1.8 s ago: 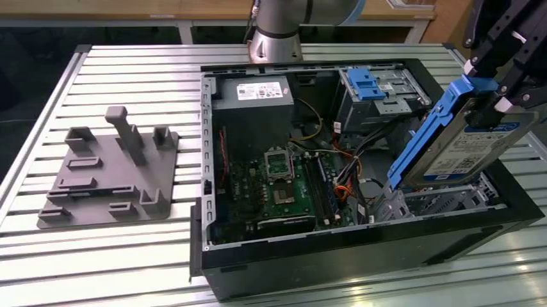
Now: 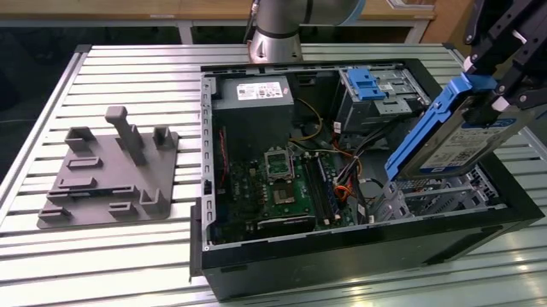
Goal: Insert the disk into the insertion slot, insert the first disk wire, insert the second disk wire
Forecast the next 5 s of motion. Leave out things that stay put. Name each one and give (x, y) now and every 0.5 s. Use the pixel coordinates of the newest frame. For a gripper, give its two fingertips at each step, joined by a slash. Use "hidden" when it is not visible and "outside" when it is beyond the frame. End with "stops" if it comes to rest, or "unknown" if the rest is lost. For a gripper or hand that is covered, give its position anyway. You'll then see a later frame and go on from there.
hard disk in blue caddy: (457, 130) (459, 130) (460, 130) (462, 130) (463, 130) (466, 130) (469, 130) (471, 131) (472, 132) stops
gripper: (459, 94)/(474, 114) (459, 93)/(473, 113) (460, 93)/(475, 113) (463, 93)/(478, 113) (465, 93)/(480, 113) (465, 93)/(480, 113) (470, 94)/(486, 114) (479, 94)/(496, 114) (483, 95)/(500, 115) (483, 98)/(498, 118) (480, 102)/(495, 122)

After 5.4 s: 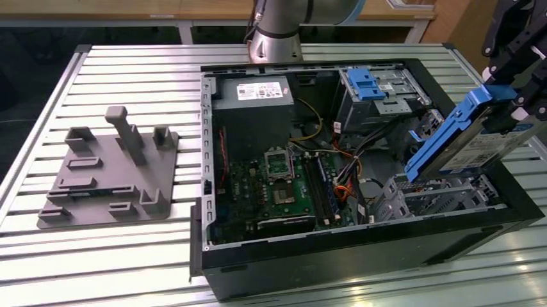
hard disk in blue caddy: (476, 136) (476, 136) (474, 137) (472, 138) (470, 140) (468, 142) (466, 144) (464, 146) (462, 148) stops
gripper: (479, 103)/(494, 123) (478, 103)/(493, 123) (477, 104)/(492, 124) (474, 106)/(489, 126) (471, 109)/(485, 128) (469, 110)/(483, 130) (467, 113)/(481, 132) (465, 116)/(478, 135) (463, 118)/(476, 137) (461, 120)/(474, 139) (460, 122)/(472, 141)

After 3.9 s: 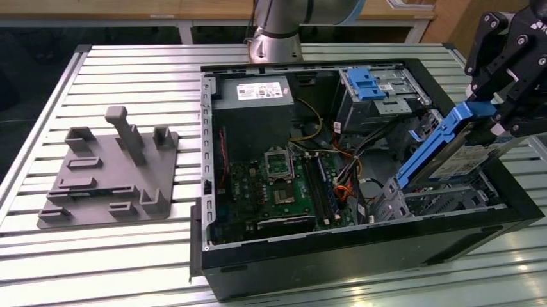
hard disk in blue caddy: (462, 148) (461, 149) (460, 150) (459, 151) (457, 154) (454, 157) (451, 160) (448, 163) (445, 168) (439, 176) (422, 197)
gripper: (463, 118)/(476, 137) (461, 120)/(474, 139) (460, 122)/(472, 141) (460, 123)/(472, 142) (458, 125)/(471, 144) (455, 128)/(468, 147) (451, 133)/(463, 152) (447, 138)/(459, 157) (443, 143)/(454, 162) (441, 144)/(453, 166) (439, 141)/(456, 169)

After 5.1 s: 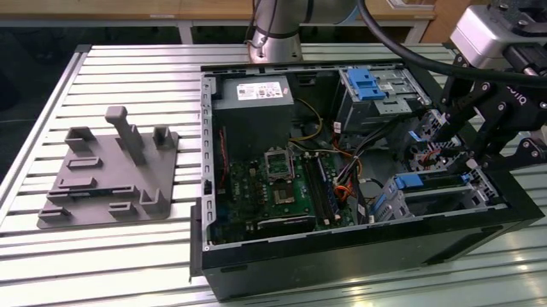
gripper: (439, 141)/(456, 169) (439, 141)/(456, 169) (439, 141)/(456, 169) (440, 141)/(456, 169) (447, 141)/(463, 168) (453, 141)/(470, 167) (454, 139)/(470, 165) (453, 136)/(467, 162) (445, 126)/(459, 150) (439, 119)/(452, 141) (444, 123)/(458, 144)

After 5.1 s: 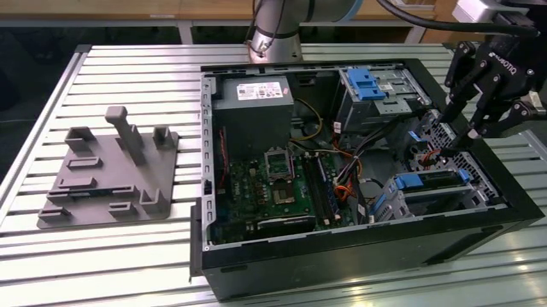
gripper: (446, 124)/(460, 145) (453, 128)/(469, 149) (456, 130)/(472, 150) (454, 133)/(469, 153) (453, 135)/(467, 155) (453, 137)/(467, 157) (450, 138)/(463, 158) (447, 138)/(460, 157) (447, 141)/(457, 156) stops

